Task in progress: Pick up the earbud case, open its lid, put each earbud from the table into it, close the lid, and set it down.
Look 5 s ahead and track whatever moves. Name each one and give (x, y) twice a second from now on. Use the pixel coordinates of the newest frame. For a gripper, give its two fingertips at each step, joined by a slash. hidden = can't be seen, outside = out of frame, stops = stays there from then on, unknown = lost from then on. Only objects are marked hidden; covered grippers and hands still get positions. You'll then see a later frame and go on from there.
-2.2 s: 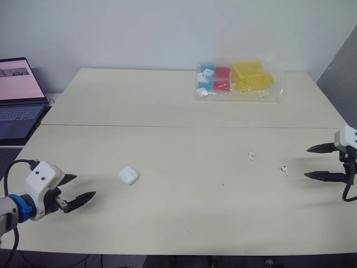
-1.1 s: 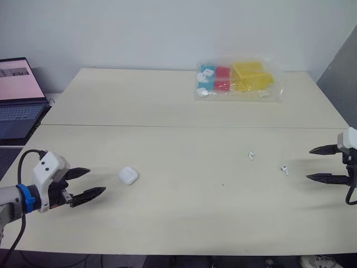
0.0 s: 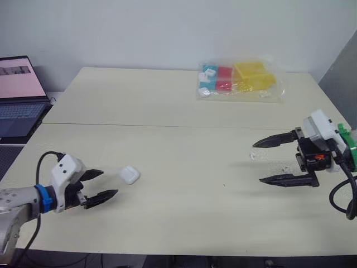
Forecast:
white earbud case: (129, 175) (129, 175) (129, 174) (140, 170) (181, 156) (200, 149) (206, 147) (210, 146) (211, 146) (221, 149) (229, 154)
left gripper: (104, 172)/(118, 190) (116, 168)/(130, 184) (124, 165)/(138, 179) (137, 162)/(148, 176) (181, 146)/(188, 166) (201, 138)/(204, 161) (209, 136)/(209, 161) (212, 135)/(212, 159) (209, 132)/(211, 158) (197, 135)/(200, 164) (194, 143)/(200, 169)
right gripper: (252, 146)/(259, 180) (246, 151)/(253, 185) (241, 154)/(249, 188) (243, 153)/(251, 187) (248, 145)/(248, 173) (234, 145)/(229, 163) (215, 148)/(210, 158) (208, 149)/(203, 153) (210, 149)/(205, 151) (220, 149)/(216, 155) (229, 149)/(227, 161)

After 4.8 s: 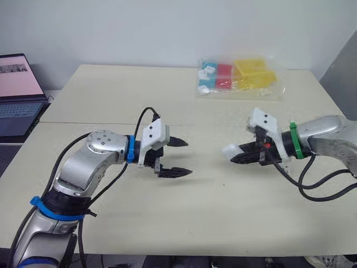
white earbud case: (233, 153) (224, 154) (219, 153) (217, 153) (215, 153) (215, 152) (215, 152) (211, 147) (209, 139) stops
left gripper: (189, 145)/(193, 171) (201, 141)/(209, 166) (209, 141)/(218, 165) (210, 143)/(217, 164) (211, 146)/(216, 162) (209, 148)/(214, 159) (209, 148)/(214, 159) (205, 144)/(212, 154) (203, 138)/(211, 147) stops
right gripper: (233, 149)/(230, 161) (223, 149)/(223, 161) (218, 147)/(218, 159) (216, 147)/(216, 159) (214, 147)/(215, 159) (215, 145)/(216, 159) (216, 145)/(220, 163) (232, 131)/(236, 158) (233, 120)/(234, 154) (219, 115)/(217, 148) (215, 112)/(212, 143)

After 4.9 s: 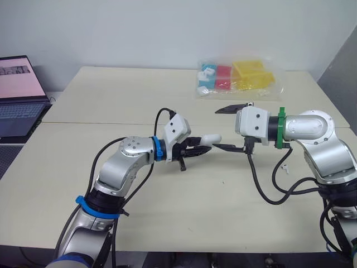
white earbud case: (211, 140) (212, 143) (209, 142) (208, 135) (213, 138) (213, 141) (212, 141) (211, 141) (210, 142) (208, 145) (206, 148)
white earbud: (285, 170) (285, 170) (285, 170) (285, 170) (285, 170) hidden (285, 170) hidden hidden (271, 188) (273, 185)
left gripper: (204, 138)/(212, 148) (205, 144)/(213, 154) (203, 142)/(210, 151) (202, 137)/(211, 145) (206, 141)/(215, 149) (206, 143)/(215, 151) (205, 143)/(214, 151) (205, 143)/(214, 151) (204, 144)/(212, 152) (201, 146)/(209, 155) (200, 149)/(207, 158)
right gripper: (215, 113)/(212, 144) (215, 107)/(211, 140) (228, 102)/(224, 133) (287, 121)/(270, 140) (304, 142)/(278, 159) (300, 151)/(276, 165) (296, 158)/(274, 168) (284, 162)/(279, 165) (276, 166)/(272, 170) (264, 187)/(265, 193) (267, 182)/(269, 190)

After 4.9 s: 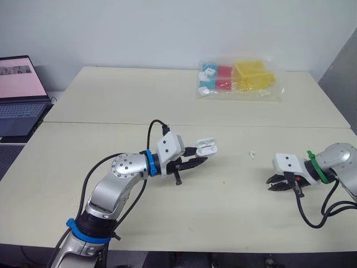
white earbud case: (206, 148) (206, 148) (209, 148) (210, 148) (211, 149) (211, 150) (210, 137) (209, 133) (207, 132) stops
white earbud: (273, 185) (275, 188) (276, 189) (276, 189) (274, 187) (271, 176) (249, 139) (236, 129) (225, 127) (214, 125) (210, 126)
left gripper: (200, 149)/(208, 158) (199, 149)/(207, 158) (202, 149)/(211, 158) (203, 150)/(211, 158) (204, 150)/(212, 159) (204, 150)/(212, 159) (204, 139)/(213, 147) (203, 136)/(212, 143) (202, 135)/(211, 143) stops
right gripper: (266, 183)/(268, 189) (272, 175)/(276, 193) (275, 173)/(275, 195) (274, 175)/(272, 196) (271, 182)/(271, 191) (267, 173)/(267, 180) (247, 135)/(244, 143) (234, 125)/(230, 132) (223, 122)/(219, 129) (213, 119)/(209, 126) (210, 121)/(205, 127)

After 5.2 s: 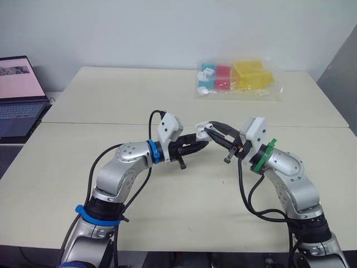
white earbud case: (205, 132) (205, 132) (205, 131) (205, 130) (204, 135) (205, 138) (205, 139) (205, 139) (204, 140) (203, 142) (203, 143)
white earbud: (209, 127) (209, 127) (209, 129) (210, 130) (209, 135) (210, 138) (210, 140) (210, 140) (209, 141) (208, 143) (208, 144)
white earbud: hidden hidden hidden (252, 155) (252, 155) hidden hidden hidden hidden (266, 190) (266, 191)
left gripper: (200, 135)/(209, 142) (200, 135)/(209, 142) (199, 134)/(208, 141) (199, 133)/(208, 141) (198, 138)/(206, 146) (199, 141)/(207, 149) (199, 141)/(208, 149) (199, 141)/(207, 150) (198, 142)/(206, 151) (197, 144)/(205, 153) (197, 145)/(205, 153)
right gripper: (209, 122)/(204, 128) (210, 122)/(205, 129) (214, 121)/(203, 139) (240, 110)/(224, 132) (264, 134)/(246, 145) (261, 137)/(243, 147) (258, 147)/(243, 152) (254, 151)/(248, 155) (254, 160)/(251, 165) (258, 184)/(260, 190) (257, 185)/(262, 198)

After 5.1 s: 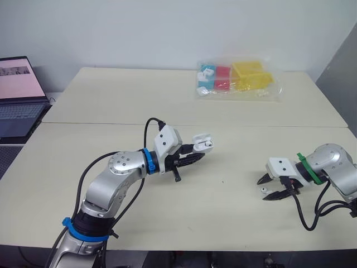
white earbud case: (203, 143) (205, 143) (207, 144) (208, 144) (209, 145) (210, 139) (209, 137) (208, 135) stops
white earbud: (208, 144) (210, 144) (212, 144) (213, 145) (214, 145) (215, 139) (214, 137) (213, 135) hidden hidden hidden
white earbud: (266, 191) (266, 191) (266, 191) (266, 191) (262, 183) (250, 154) (222, 121) (206, 122) (203, 129) (202, 132) (202, 133)
left gripper: (197, 145)/(205, 154) (199, 145)/(207, 154) (201, 146)/(209, 154) (202, 146)/(210, 155) (203, 146)/(211, 155) (203, 142)/(212, 149) (203, 139)/(212, 147) (202, 137)/(210, 144) stops
right gripper: (257, 184)/(262, 199) (262, 180)/(264, 199) (266, 177)/(265, 199) (264, 181)/(264, 200) (258, 180)/(258, 187) (246, 150)/(245, 158) (219, 116)/(216, 123) (205, 117)/(200, 123) (202, 124)/(197, 130) (202, 127)/(197, 132) (201, 128)/(196, 133)

